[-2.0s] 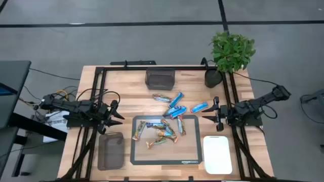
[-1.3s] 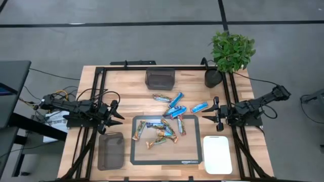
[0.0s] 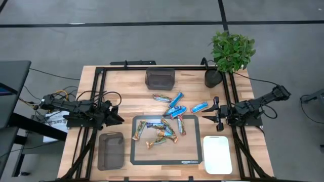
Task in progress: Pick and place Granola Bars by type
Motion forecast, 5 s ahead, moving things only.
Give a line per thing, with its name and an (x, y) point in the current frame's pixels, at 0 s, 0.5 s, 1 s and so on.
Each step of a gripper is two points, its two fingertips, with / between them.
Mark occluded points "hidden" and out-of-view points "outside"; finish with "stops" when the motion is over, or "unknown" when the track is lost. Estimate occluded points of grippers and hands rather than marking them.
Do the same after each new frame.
blue granola bar: (176, 100) (176, 100) (176, 100) (176, 100) (176, 100) (176, 100) (176, 100) (176, 100) (174, 100) (167, 91) (159, 69)
robot's left gripper: (124, 121)/(122, 123) (126, 104)/(125, 105) (122, 95)/(122, 94) (122, 95)/(122, 94) (123, 92)/(123, 93) (135, 95)/(137, 97) (137, 90)/(140, 92) stops
robot's right gripper: (202, 116)/(201, 112) (202, 116)/(201, 112) (207, 107)/(205, 105) (212, 94)/(210, 93) (199, 97)/(200, 94) (186, 103)/(188, 97) (180, 103)/(179, 98) (179, 99)/(178, 95) (179, 100)/(179, 100) (164, 90)/(164, 90) (163, 70)/(163, 69)

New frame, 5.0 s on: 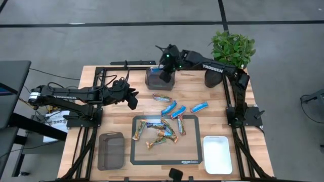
blue granola bar: (159, 69) (163, 78) stops
blue granola bar: (169, 109) (169, 109) (169, 109) (169, 109) (169, 109) (169, 109) (168, 109) (166, 107) (156, 91) (164, 82) (163, 84)
robot's left gripper: (136, 90)/(139, 92) (137, 91)/(139, 94) (142, 106)/(142, 110) (140, 108)/(141, 111) (140, 108)/(140, 112) (140, 108)/(140, 111) (140, 108)/(140, 111) (140, 107)/(141, 111) (142, 94)/(144, 96) (140, 88)/(142, 90) (143, 101)/(144, 105)
robot's right gripper: (163, 70)/(163, 69) (163, 71)/(165, 68) (171, 98)/(171, 94) (169, 108)/(167, 105) (170, 111)/(169, 106) (171, 110)/(169, 104) (172, 109)/(171, 104) (171, 106)/(171, 105) (159, 85)/(159, 85) (168, 77)/(170, 74) (167, 106)/(167, 101)

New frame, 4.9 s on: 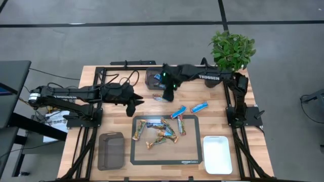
dark blue printed granola bar: (156, 125) (156, 125) hidden hidden hidden hidden hidden hidden (154, 120) (157, 109) (159, 96)
robot's left gripper: (143, 99)/(144, 102) (140, 108)/(140, 111) (136, 114)/(136, 118) (136, 115)/(136, 119) (136, 115)/(136, 118) (136, 115)/(136, 118) (136, 115)/(136, 118) (136, 115)/(136, 118) (136, 115)/(136, 118) (140, 102)/(141, 106) (138, 92)/(139, 96)
robot's right gripper: (164, 98)/(166, 93) (161, 120)/(160, 114) (157, 131)/(157, 126) (157, 128)/(157, 126) (156, 124)/(156, 124) (155, 127)/(155, 123) (152, 126)/(152, 120) (153, 125)/(153, 120) (154, 121)/(154, 120) (151, 99)/(152, 98) (161, 77)/(162, 75)

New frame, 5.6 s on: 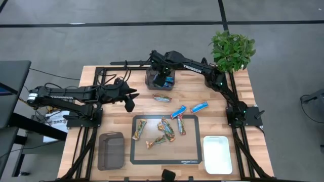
blue granola bar with red ends: (199, 107) (199, 107) (199, 107) (199, 107) (199, 107) (200, 107) hidden (211, 128) (214, 142) (216, 161) (216, 168)
robot's left gripper: (138, 91)/(139, 94) (138, 93)/(140, 96) (141, 94)/(142, 97) (153, 99)/(155, 102) (157, 102)/(158, 106) (158, 109)/(158, 113) (158, 113)/(158, 116) (157, 122)/(156, 125) (156, 126)/(154, 129) (156, 126)/(154, 129) (159, 118)/(158, 121)
robot's right gripper: (161, 79)/(163, 75) (166, 89)/(167, 85) (189, 102)/(190, 97) (204, 110)/(204, 105) (200, 111)/(199, 106) (199, 109)/(199, 105) (196, 110)/(196, 110) (207, 121)/(207, 121) (219, 142)/(219, 141) (217, 153)/(218, 148) (194, 130)/(196, 125)

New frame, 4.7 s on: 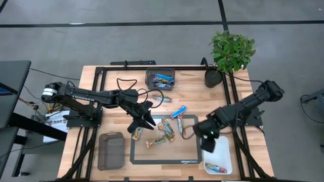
blue granola bar with red ends: (178, 112) (178, 112) (178, 112) (178, 112) (179, 112) (180, 112) (183, 111) (191, 117) (201, 125) (215, 144) (219, 157)
robot's left gripper: (156, 125)/(154, 129) (160, 111)/(160, 115) (158, 108)/(159, 111) (157, 107)/(159, 110) (157, 106)/(158, 109) (157, 105)/(158, 109) (157, 105)/(158, 109) (157, 110)/(158, 113) (157, 114)/(157, 118) (157, 117)/(156, 121) (156, 119)/(155, 123)
robot's right gripper: (208, 146)/(210, 141) (188, 119)/(191, 114) (187, 112)/(188, 106) (184, 112)/(182, 107) (183, 114)/(180, 109) (182, 114)/(180, 110) (182, 112)/(181, 109) (182, 113)/(182, 112) (197, 125)/(198, 123) (210, 141)/(212, 139) (213, 156)/(215, 154)

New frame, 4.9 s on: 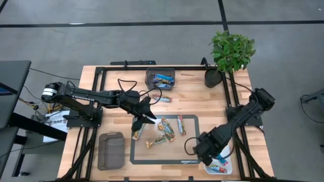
blue granola bar with red ends: (220, 158) (216, 155) (213, 152) stops
printed granola bar with red ends: (181, 125) (181, 125) (181, 125) (181, 125) (180, 126) (180, 126) (181, 125) (188, 125) (222, 144) (219, 146) (217, 148)
robot's left gripper: (156, 119)/(155, 123) (156, 119)/(155, 123) (157, 113)/(157, 117) (156, 109)/(157, 113) (155, 111)/(155, 114) (154, 109)/(155, 113) (154, 109)/(155, 113) (155, 115)/(154, 119) (157, 117)/(156, 121) (157, 117)/(156, 121) (159, 113)/(158, 117)
robot's right gripper: (215, 154)/(216, 153) (207, 153)/(212, 148) (188, 130)/(193, 125) (179, 121)/(186, 118) (179, 124)/(185, 121) (177, 129)/(183, 126) (178, 124)/(179, 123) (181, 123)/(182, 123) (216, 144)/(216, 143) (215, 151)/(218, 148) (190, 137)/(193, 132)

